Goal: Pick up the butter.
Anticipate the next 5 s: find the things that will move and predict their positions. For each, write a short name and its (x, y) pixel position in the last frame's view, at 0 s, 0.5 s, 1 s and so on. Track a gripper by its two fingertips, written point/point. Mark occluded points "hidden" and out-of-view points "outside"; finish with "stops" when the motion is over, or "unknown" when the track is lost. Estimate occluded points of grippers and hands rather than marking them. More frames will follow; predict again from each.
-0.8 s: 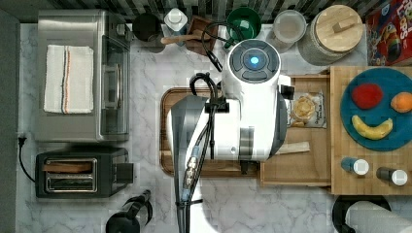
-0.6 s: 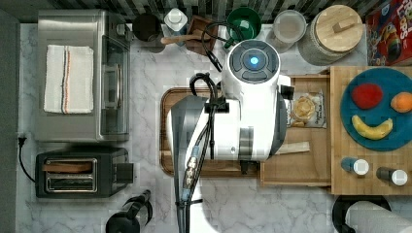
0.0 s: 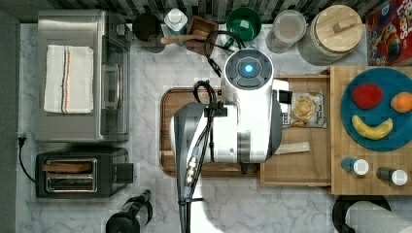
gripper: (243, 115)/(239, 111) (251, 136)/(247, 131) (279, 138)/(275, 133) (305, 147)/(303, 142) (309, 144)/(304, 128) (310, 155)/(302, 126) (306, 162)/(300, 135) (302, 160)/(296, 134) (301, 163)/(296, 137) (299, 158)/(297, 144) (300, 151)/(299, 146)

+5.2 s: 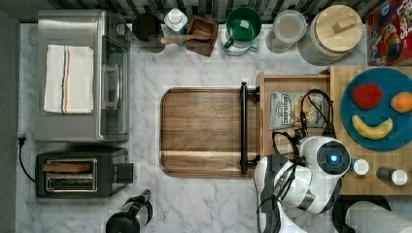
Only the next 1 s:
gripper: (300, 151)/(298, 146) (297, 154)/(296, 149) (299, 164)/(297, 159)

